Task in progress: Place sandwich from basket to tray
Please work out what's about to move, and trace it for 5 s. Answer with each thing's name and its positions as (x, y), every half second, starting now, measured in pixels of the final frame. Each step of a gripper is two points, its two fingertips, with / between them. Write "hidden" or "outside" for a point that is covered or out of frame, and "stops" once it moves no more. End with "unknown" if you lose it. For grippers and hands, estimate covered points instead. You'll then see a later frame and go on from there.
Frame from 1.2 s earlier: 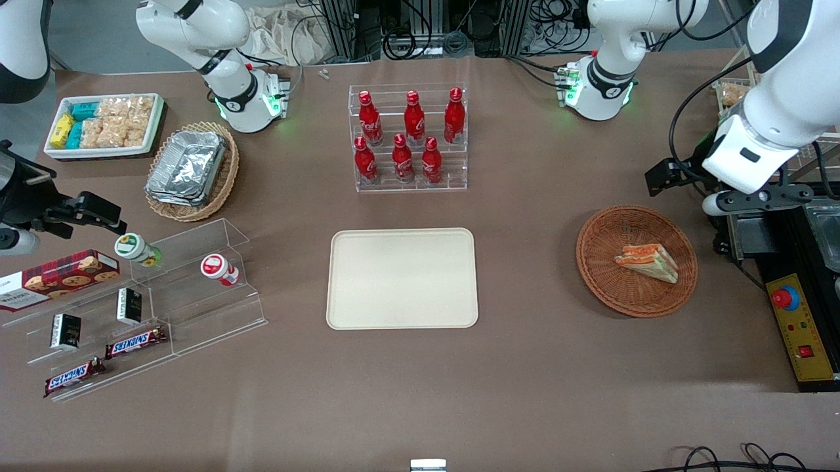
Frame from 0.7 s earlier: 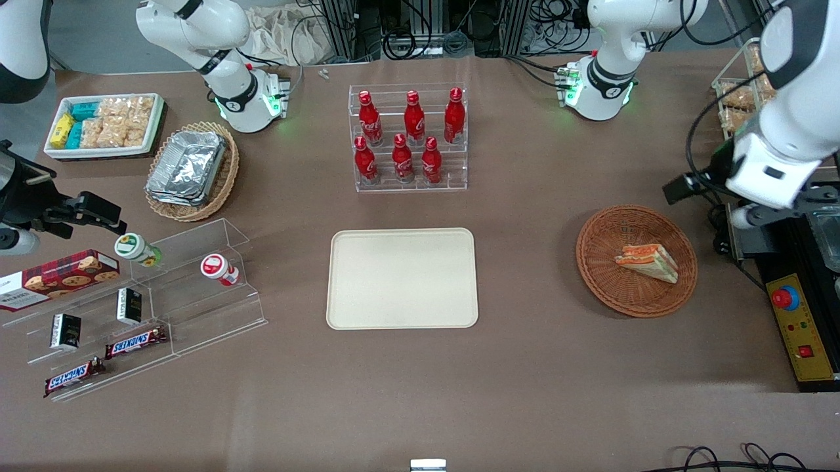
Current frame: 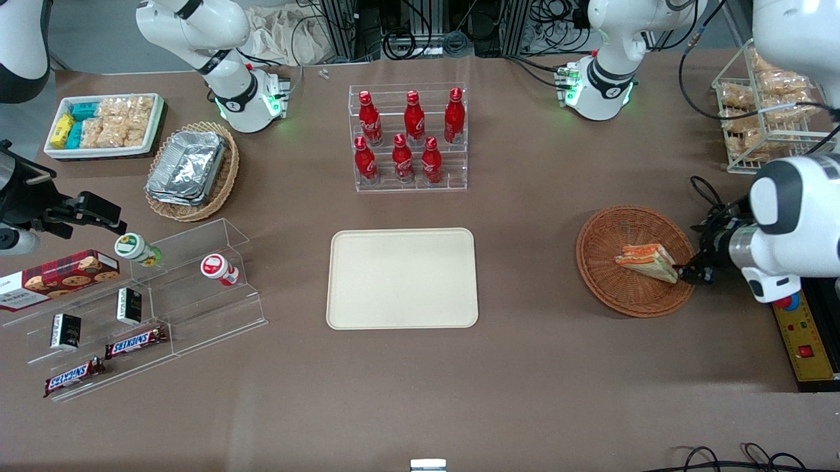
wrapped triangular sandwich: (648, 261) (648, 261) (648, 261) (636, 250) (550, 251) (475, 262) (455, 274) stops
gripper: (680, 267)/(696, 231) (651, 276)/(657, 241) (647, 268)/(650, 250) (646, 242)/(650, 234) (543, 226)/(552, 223) (467, 236)/(476, 236) (455, 260)/(464, 260) (441, 267)/(474, 264) (486, 265)/(529, 254) (584, 236)/(633, 228) (688, 205)/(739, 198)

